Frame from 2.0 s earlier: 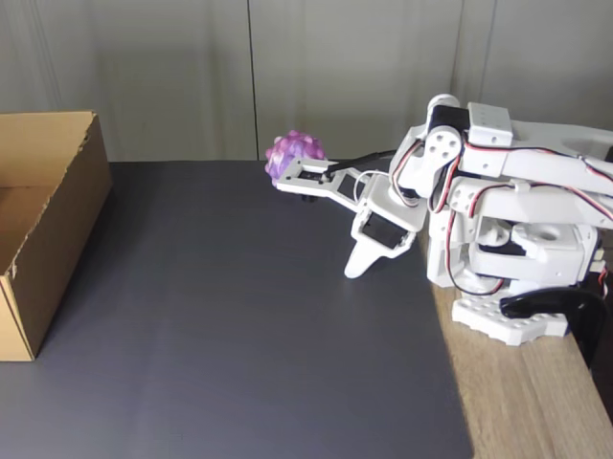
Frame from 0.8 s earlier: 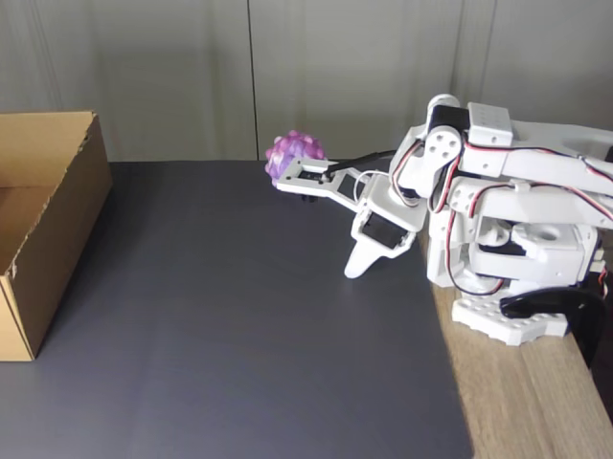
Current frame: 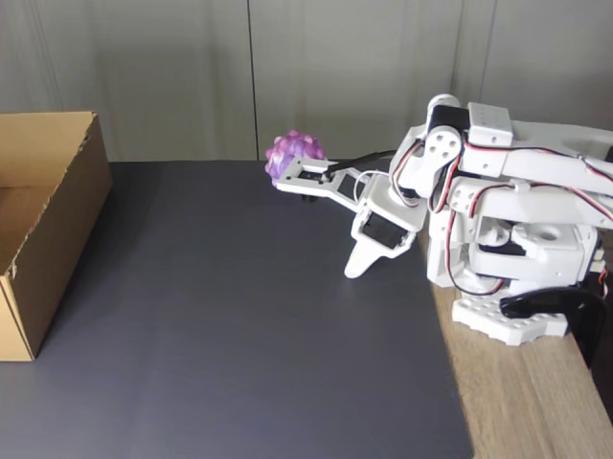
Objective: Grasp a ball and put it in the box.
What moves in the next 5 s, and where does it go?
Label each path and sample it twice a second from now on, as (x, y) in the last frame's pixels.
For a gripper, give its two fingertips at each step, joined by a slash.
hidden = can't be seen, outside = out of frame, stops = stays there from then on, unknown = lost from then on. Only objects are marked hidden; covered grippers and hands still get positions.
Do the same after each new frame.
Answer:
gripper: (225, 146)/(227, 150) (225, 146)/(227, 150) (225, 146)/(227, 150) (227, 142)/(227, 143) (226, 120)/(226, 120) (234, 16)/(234, 16) outside outside outside outside outside/(236, 26)

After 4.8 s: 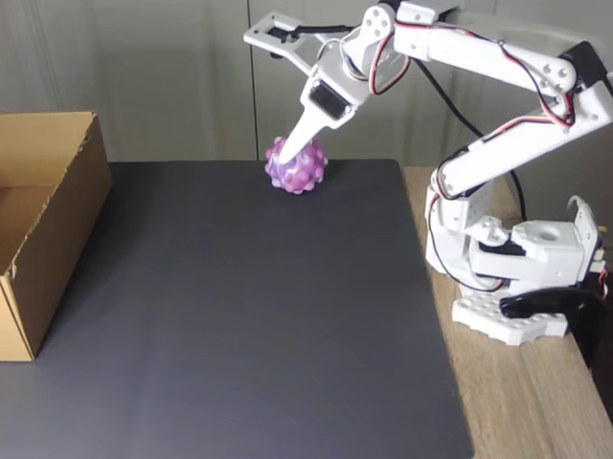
gripper: outside/(243, 11) (217, 12)/(229, 53) (222, 24)/(232, 61) (214, 35)/(216, 42) (211, 40)/(212, 40) (199, 24)/(199, 24) outside outside/(229, 38) (222, 8)/(234, 59) (221, 29)/(230, 66) (216, 43)/(217, 48)

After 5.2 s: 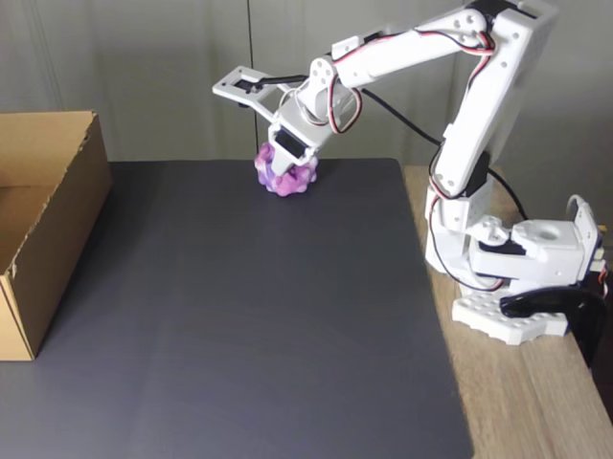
purple bumpy ball: (285, 166) (286, 167) (226, 119) (114, 47) (83, 296) hidden hidden hidden hidden hidden hidden
gripper: (214, 47)/(214, 49) (201, 28)/(201, 31) outside outside outside outside outside outside outside (204, 31)/(204, 36) (212, 85)/(213, 89)

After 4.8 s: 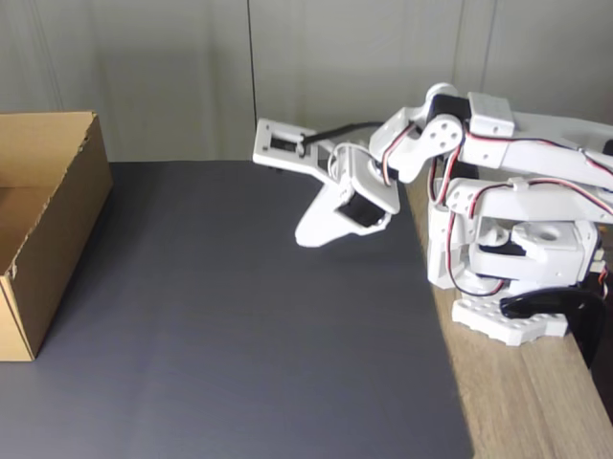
gripper: (213, 59)/(213, 64) (215, 119)/(215, 120) (219, 152)/(220, 154) (221, 158)/(222, 159) stops

